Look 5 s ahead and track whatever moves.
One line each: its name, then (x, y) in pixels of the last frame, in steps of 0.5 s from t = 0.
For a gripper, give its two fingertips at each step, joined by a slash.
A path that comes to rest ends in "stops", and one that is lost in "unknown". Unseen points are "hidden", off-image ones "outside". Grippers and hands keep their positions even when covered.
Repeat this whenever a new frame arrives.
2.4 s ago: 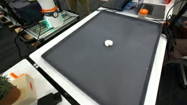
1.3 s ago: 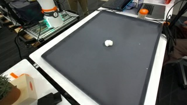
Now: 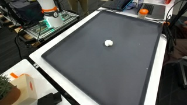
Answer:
gripper: (111, 0)/outside (114, 2)/outside (119, 18)/(123, 15) (118, 28)/(122, 24) (116, 32)/(119, 28) (112, 41)/(117, 35) (111, 43)/(118, 37) (111, 44)/(118, 37) (110, 45)/(116, 39) stops

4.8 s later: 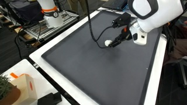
gripper: (110, 46)/(116, 40) (110, 44)/(118, 38) (109, 43)/(118, 37) (109, 42)/(118, 36) (105, 47)/(115, 42) (99, 42)/(109, 36) (101, 43)/(111, 37) (101, 43)/(110, 37) (101, 42)/(111, 35) (103, 43)/(113, 36) (106, 42)/(116, 35)

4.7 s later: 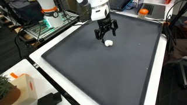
gripper: (104, 42)/(114, 36) (106, 45)/(116, 38) (105, 46)/(115, 39) (104, 44)/(114, 38) (104, 39)/(114, 33) (105, 39)/(115, 34) (99, 45)/(109, 39) (104, 37)/(112, 30) (105, 29)/(111, 22) (106, 32)/(113, 26) (105, 37)/(112, 33)

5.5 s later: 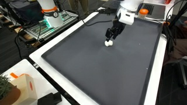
gripper: (107, 41)/(113, 39) (108, 43)/(112, 42) (110, 42)/(111, 42) (109, 42)/(113, 41) (109, 36)/(118, 33) (108, 23)/(118, 21) (110, 23)/(118, 21) (111, 20)/(120, 17) (114, 29)/(123, 25) (112, 35)/(120, 31) (110, 39)/(118, 35)

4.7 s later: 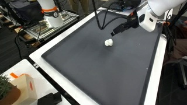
gripper: (112, 35)/(120, 32) (109, 40)/(117, 36) (108, 41)/(115, 37) (107, 42)/(115, 38) (106, 43)/(114, 39) (107, 43)/(115, 39) (115, 47)/(123, 42) (116, 45)/(124, 38) (111, 39)/(118, 31) (110, 45)/(119, 38) (107, 48)/(117, 42)

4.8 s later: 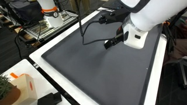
gripper: (106, 48)/(117, 42) (107, 46)/(117, 38) (106, 42)/(116, 33) (105, 44)/(115, 36) (100, 40)/(110, 34) (102, 40)/(112, 34) (105, 40)/(116, 34) (103, 41)/(113, 35) (101, 40)/(111, 34) (103, 40)/(113, 35) (106, 39)/(116, 34)

